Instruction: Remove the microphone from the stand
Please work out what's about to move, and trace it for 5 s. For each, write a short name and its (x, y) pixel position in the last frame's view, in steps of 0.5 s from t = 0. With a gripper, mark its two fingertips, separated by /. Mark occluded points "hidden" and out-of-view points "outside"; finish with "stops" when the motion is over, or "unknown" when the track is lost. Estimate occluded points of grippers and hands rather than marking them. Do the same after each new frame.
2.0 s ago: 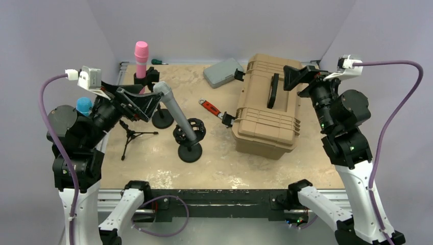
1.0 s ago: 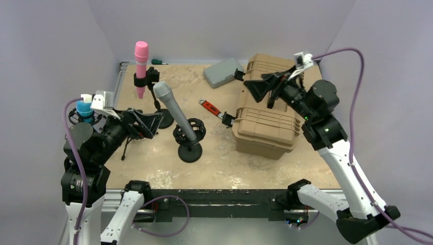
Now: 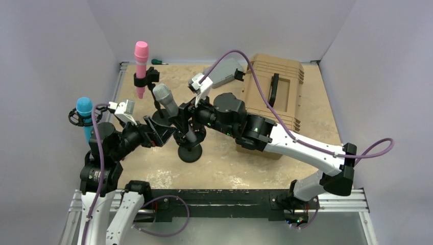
silver microphone: (175, 113) (195, 95) (223, 78) (216, 108) (209, 134) (210, 148) (218, 155) (219, 156) (221, 156) (220, 158) (216, 160)
robot's left gripper: (159, 127)/(175, 128) (155, 124)/(172, 125) (152, 124)/(170, 125) (155, 120)/(172, 121) stops
robot's right gripper: (169, 117)/(182, 106) (173, 110)/(179, 104) (214, 81)/(222, 77) (213, 116)/(220, 113) (205, 133)/(211, 130) (206, 148)/(212, 144) (214, 155)/(220, 152) (216, 155)/(222, 152) (206, 146)/(218, 140) (214, 117)/(229, 111) (195, 123)/(203, 113)

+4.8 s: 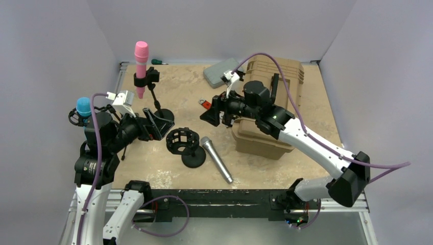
robot's right gripper: (201, 117)/(211, 108) (191, 128)/(196, 119) (187, 125)/(192, 117) (186, 126)/(191, 119) (185, 124)/(191, 116) (180, 132)/(184, 122) (179, 132)/(184, 122) (181, 134)/(184, 123) (180, 131)/(183, 122) (179, 130)/(182, 120) (184, 137)/(189, 128)

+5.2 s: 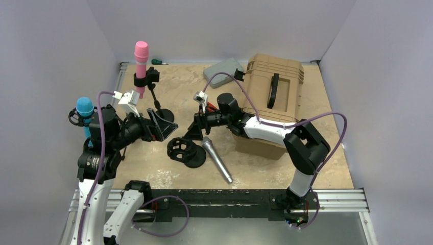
pink microphone: (141, 68) (141, 68) (141, 68) (141, 68) (149, 68) (163, 80) (168, 86) (169, 87) (169, 86) (169, 83) (171, 82)
black round-base stand with clip: (156, 99) (156, 99) (156, 99) (156, 99) (167, 99) (182, 111) (187, 116) (179, 123) (175, 126) (181, 116) (182, 116)
robot's left gripper: (161, 123)/(177, 124) (152, 109)/(171, 110) (130, 70)/(154, 66) (134, 65)/(156, 64) (149, 67)/(154, 67) (166, 79)/(171, 83) (170, 85)/(174, 90) (170, 83)/(175, 89) (170, 82)/(175, 88) (170, 80)/(174, 85) (172, 79)/(176, 84)
robot's right gripper: (185, 138)/(189, 130) (185, 135)/(192, 127) (187, 120)/(197, 112) (190, 122)/(201, 114) (190, 121)/(201, 112) (186, 109)/(196, 95) (190, 98)/(193, 79) (183, 107)/(183, 88) (185, 112)/(184, 93) (184, 112)/(184, 93) (191, 109)/(194, 92)

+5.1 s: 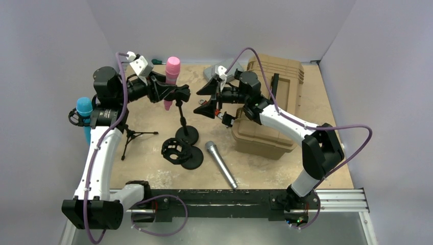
pink microphone: (171, 82) (165, 77) (168, 81) (168, 81) (166, 79) (159, 74) (143, 65) (131, 60) (145, 78) (159, 101) (164, 110)
robot's left gripper: (172, 79)/(176, 84) (166, 73)/(170, 79) (170, 78)/(174, 83) (170, 78)/(174, 83) (169, 78)/(173, 83) (161, 72)/(167, 78) (148, 65)/(154, 69) (130, 56)/(138, 57) (143, 76)/(149, 74) (158, 97)/(163, 95) (157, 106)/(169, 102)
robot's right gripper: (193, 111)/(196, 94) (193, 112)/(194, 94) (187, 109)/(188, 91) (179, 103)/(181, 88) (174, 97)/(174, 91) (171, 98)/(170, 90) (172, 101)/(172, 91) (171, 102)/(173, 91) (174, 103)/(179, 86) stops

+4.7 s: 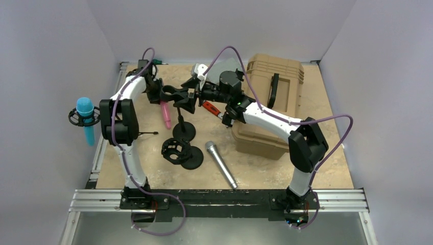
robot's left gripper: (161, 103)/(167, 101) (156, 106)/(172, 100) (150, 88)/(168, 82) (138, 83)/(157, 76) (140, 82)/(158, 75) (140, 82)/(158, 75) (137, 82)/(156, 75) (137, 82)/(156, 75) (139, 79)/(158, 75) (136, 79)/(159, 79) (78, 104)/(110, 95)
robot's right gripper: (175, 104)/(181, 86) (176, 104)/(183, 88) (177, 103)/(186, 89) (175, 83)/(187, 76) (171, 86)/(183, 80) (171, 88)/(184, 81) (173, 97)/(185, 89) (173, 103)/(186, 95) (171, 98)/(184, 89) (181, 90)/(197, 80) (188, 93)/(203, 82)

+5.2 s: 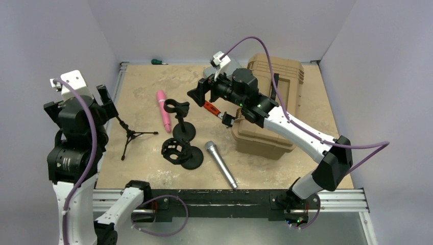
blue microphone: hidden hidden hidden hidden hidden (103, 70) (165, 84) (184, 92) (191, 80) (188, 67) (189, 87)
robot's left gripper: (71, 112)/(103, 101) (75, 117)/(98, 107) (78, 112)/(92, 106) (75, 105)/(89, 100) (52, 80)/(69, 72) (80, 66)/(95, 63) (159, 72)/(166, 69) (171, 81)/(176, 79) (142, 87)/(161, 83) (92, 109)/(120, 102) (85, 114)/(115, 108)
robot's right gripper: (188, 93)/(203, 81) (189, 95)/(204, 83) (189, 96)/(204, 84) (189, 96)/(204, 84) (189, 97)/(203, 85) (188, 98)/(202, 86) (189, 107)/(197, 88) (183, 106)/(187, 98) (189, 88)/(194, 84) (185, 79)/(191, 78) (189, 97)/(194, 95)

